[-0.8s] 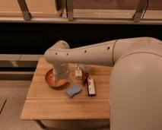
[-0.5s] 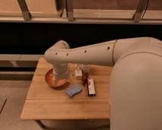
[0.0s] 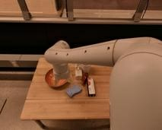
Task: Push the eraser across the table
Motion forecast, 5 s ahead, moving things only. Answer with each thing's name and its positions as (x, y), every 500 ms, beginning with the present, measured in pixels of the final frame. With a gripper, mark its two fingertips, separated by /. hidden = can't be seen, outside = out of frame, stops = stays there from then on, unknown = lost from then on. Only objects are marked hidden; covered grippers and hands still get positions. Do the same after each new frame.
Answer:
robot's right gripper: (57, 86)/(73, 84) (57, 86)/(73, 84) (57, 86)/(73, 84) (61, 86)/(69, 85) (68, 81)/(69, 81) (70, 79)/(71, 79) (74, 80)/(75, 79) (80, 85)/(81, 85) (79, 88)/(80, 88) (85, 87)/(86, 87) (86, 87)/(87, 87)

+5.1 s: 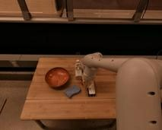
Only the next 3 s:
black and white eraser: (91, 87) (91, 87) (91, 87) (92, 87) (96, 86) (100, 85) (105, 84)
robot's right gripper: (85, 87)/(86, 87) (84, 88)/(85, 88) (83, 88)/(84, 88) (83, 91)/(84, 91) (92, 91)/(93, 91) (105, 91)/(105, 91) (96, 90)/(97, 90)

